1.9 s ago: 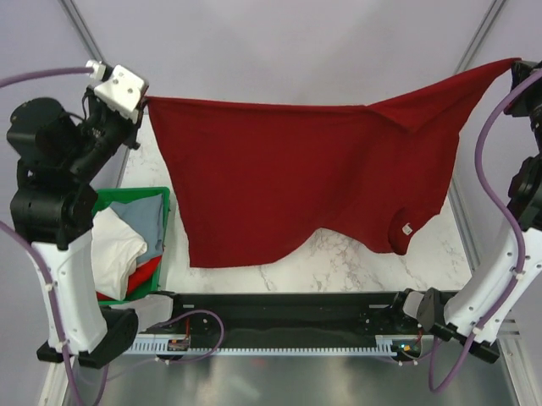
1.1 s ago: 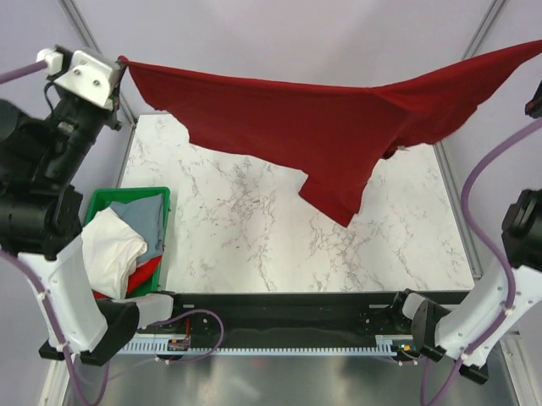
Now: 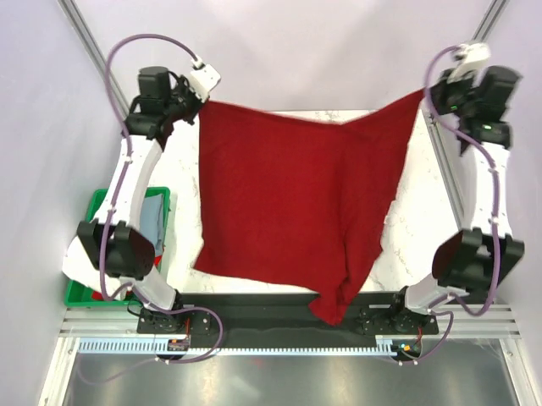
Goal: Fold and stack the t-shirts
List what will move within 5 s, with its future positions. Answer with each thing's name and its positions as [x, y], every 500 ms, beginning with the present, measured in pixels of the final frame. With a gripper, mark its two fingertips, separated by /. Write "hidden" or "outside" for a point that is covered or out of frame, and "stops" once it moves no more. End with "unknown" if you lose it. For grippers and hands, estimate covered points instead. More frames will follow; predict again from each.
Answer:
dark red t-shirt: [296, 199] [296, 201] [296, 200] [296, 200] [294, 207] [295, 214] [296, 219] stops
robot's left gripper: [202, 100]/[202, 100] [220, 123]/[220, 123] [218, 118]/[218, 118] [219, 118]/[219, 118] [217, 126]/[217, 126] [213, 137]/[213, 137] [212, 155]/[212, 155] [199, 170]/[200, 171] [199, 155]/[204, 160] [204, 154]/[210, 159] [203, 150]/[214, 156]
robot's right gripper: [426, 91]/[426, 91] [385, 114]/[385, 114] [387, 112]/[387, 112] [385, 116]/[385, 116] [386, 142]/[386, 142] [387, 159]/[387, 159] [385, 175]/[385, 175] [378, 201]/[380, 200] [375, 180]/[381, 178] [384, 172]/[390, 171] [386, 171]/[394, 170]

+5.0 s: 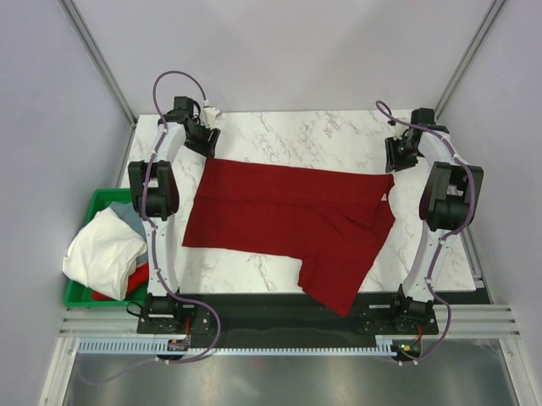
dark red t-shirt: [296, 221] [296, 221] [296, 221] [296, 221] [296, 221] [298, 218] [309, 196] [330, 146] [326, 180] [314, 199] [309, 190]
robot's left gripper: [203, 150]/[214, 156] [203, 153]/[214, 159] [202, 153]/[214, 159] [203, 154]/[213, 159] [207, 158]/[215, 162] [214, 160]/[214, 160] [215, 132]/[215, 132] [200, 103]/[200, 103] [178, 120]/[178, 120] [149, 123]/[149, 123] [132, 130]/[132, 130]
robot's right gripper: [386, 171]/[394, 170] [385, 177]/[392, 176] [389, 179]/[396, 178] [389, 180]/[390, 180] [388, 181]/[390, 180] [389, 180]/[389, 180] [408, 144]/[409, 144] [462, 117]/[463, 117] [487, 120]/[488, 120] [485, 111]/[486, 110] [478, 119]/[479, 119]

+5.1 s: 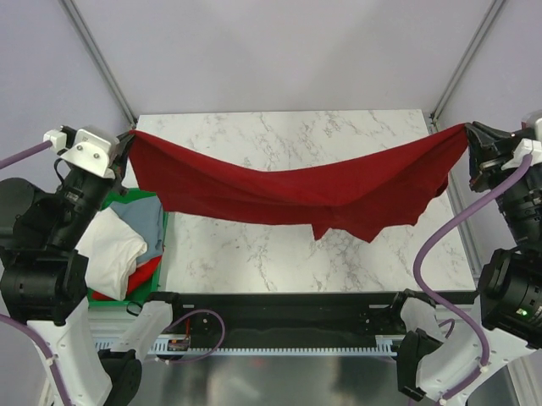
dark red t-shirt: [308, 189] [309, 215] [311, 229] [311, 208] [303, 195] [304, 190] stops
robot's left gripper: [132, 130]/[132, 130] [198, 156]/[198, 156] [224, 169]/[224, 169] [216, 157]/[216, 157] [209, 149]/[209, 149] [201, 124]/[210, 127] [198, 143]/[207, 147] [206, 179]/[214, 183] [203, 181]/[212, 185] [202, 189]/[211, 194] [201, 211]/[209, 216]
robot's right gripper: [474, 120]/[475, 120] [422, 148]/[422, 148] [387, 152]/[387, 152] [386, 150]/[386, 150] [383, 141]/[384, 141] [382, 130]/[397, 128] [369, 172]/[377, 162] [366, 262]/[362, 249] [369, 267]/[363, 256] [368, 264]/[368, 264] [367, 262]/[367, 262]

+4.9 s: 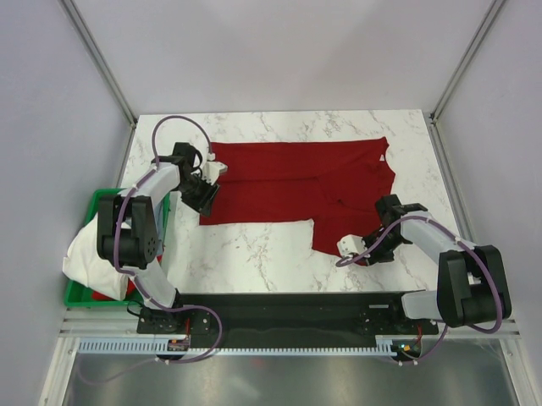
dark red t-shirt: [305, 189] [305, 189] [305, 189] [305, 185] [302, 175] [300, 170] stops
robot's left gripper: [201, 210]/[209, 215] [201, 219]/[208, 224] [203, 222]/[206, 224] [204, 217]/[204, 217] [203, 185]/[203, 185] [206, 174]/[206, 174] [206, 168]/[206, 168] [200, 164]/[204, 166] [203, 174]/[206, 175] [208, 178]/[210, 179] [208, 177]/[211, 179]
robot's right gripper: [368, 263]/[368, 263] [367, 262]/[367, 262] [367, 261]/[367, 261] [375, 227]/[375, 227] [386, 182]/[386, 182] [385, 149]/[385, 149] [379, 136]/[379, 136] [368, 132]/[371, 128] [355, 155]/[360, 150] [343, 175]/[347, 170] [344, 168]/[344, 167]

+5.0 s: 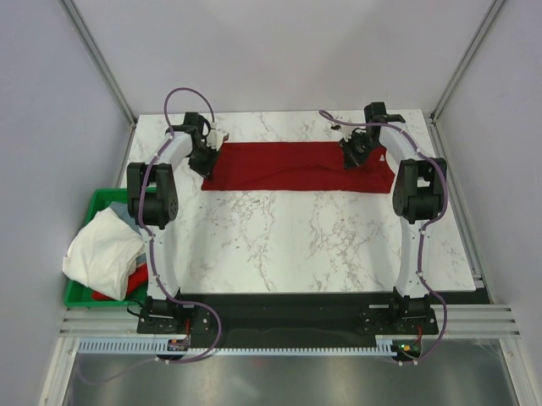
dark red t-shirt: [298, 167] [298, 167] [298, 167] [298, 167] [299, 166] [299, 166] [299, 166] [299, 166] [298, 171] [295, 194] [295, 194]
robot's left gripper: [208, 177]/[211, 179] [208, 177]/[211, 179] [208, 177]/[210, 179] [208, 177]/[211, 179] [207, 175]/[211, 177] [201, 170]/[206, 176] [205, 181]/[208, 187] [210, 183]/[211, 186] [210, 202]/[210, 202] [227, 253]/[228, 257] [241, 246]/[241, 247]
robot's right gripper: [344, 168]/[344, 167] [344, 169]/[346, 167] [343, 174]/[346, 170] [341, 174]/[342, 173] [334, 138]/[336, 136] [328, 137]/[335, 129] [337, 146]/[344, 139] [340, 152]/[347, 145] [360, 153]/[367, 147] [356, 166]/[362, 162] [356, 163]/[363, 159]

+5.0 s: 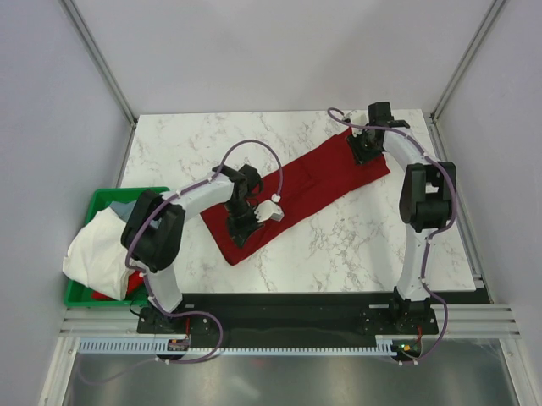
robot's left gripper: [241, 246]/[241, 247] [242, 250]/[242, 250] [248, 225]/[248, 225] [246, 235]/[246, 235] [247, 244]/[247, 244] [282, 266]/[282, 266] [312, 266]/[312, 266] [279, 184]/[288, 195] [235, 236]/[246, 234] [245, 255]/[253, 251] [256, 262]/[262, 260]
robot's right gripper: [356, 163]/[363, 159] [355, 160]/[361, 156] [341, 141]/[349, 136] [350, 131]/[359, 126] [341, 157]/[350, 153] [330, 151]/[338, 146] [316, 142]/[326, 136] [335, 125]/[348, 123] [330, 245]/[339, 249] [325, 263]/[334, 270] [325, 266]/[333, 272]

